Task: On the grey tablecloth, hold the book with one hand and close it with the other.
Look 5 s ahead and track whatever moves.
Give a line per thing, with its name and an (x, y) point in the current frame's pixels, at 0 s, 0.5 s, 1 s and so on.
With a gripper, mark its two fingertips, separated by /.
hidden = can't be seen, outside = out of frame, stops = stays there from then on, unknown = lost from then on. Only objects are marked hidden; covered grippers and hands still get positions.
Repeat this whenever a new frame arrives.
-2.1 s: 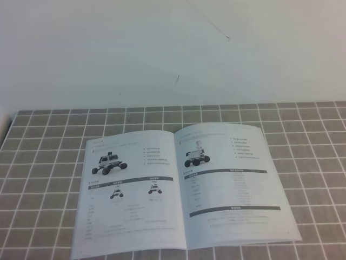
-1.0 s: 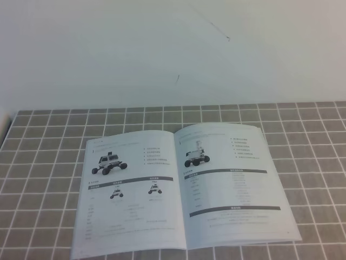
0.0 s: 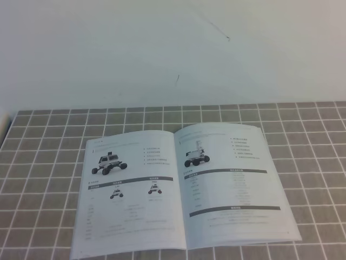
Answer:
left gripper: outside outside (15, 236)/(19, 248) (68, 214)/(70, 228) (77, 202)/(80, 212) (82, 193)/(85, 200) (80, 187)/(82, 194) (71, 185)/(74, 191) (84, 191)/(86, 198) (93, 192)/(94, 199) (91, 189)/(91, 196)
right gripper: outside outside outside (301, 171)/(299, 163) (256, 186)/(253, 179) (228, 195)/(225, 188) stops

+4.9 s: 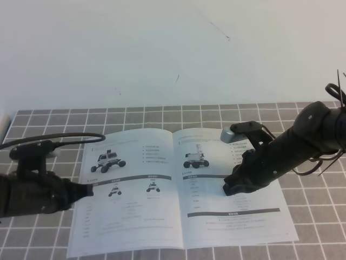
robot catalogue book: (181, 190) (181, 190) (188, 186) (199, 183) (211, 179) (223, 177) (227, 181) (232, 186) (236, 190) stops
left gripper: (91, 187)/(92, 194) (87, 196)/(88, 203) (108, 192)/(108, 199) (128, 179)/(128, 186) (149, 159)/(149, 166) (164, 140)/(164, 147) (157, 129)/(156, 137) (150, 117)/(149, 126) (120, 109)/(118, 120) (30, 153)/(32, 159) (10, 183)/(14, 189)
right gripper: (227, 194)/(223, 188) (227, 194)/(223, 188) (227, 194)/(223, 188) (236, 184)/(232, 176) (252, 166)/(248, 157) (268, 149)/(263, 140) (283, 138)/(278, 129) (298, 127)/(292, 118) outside outside outside

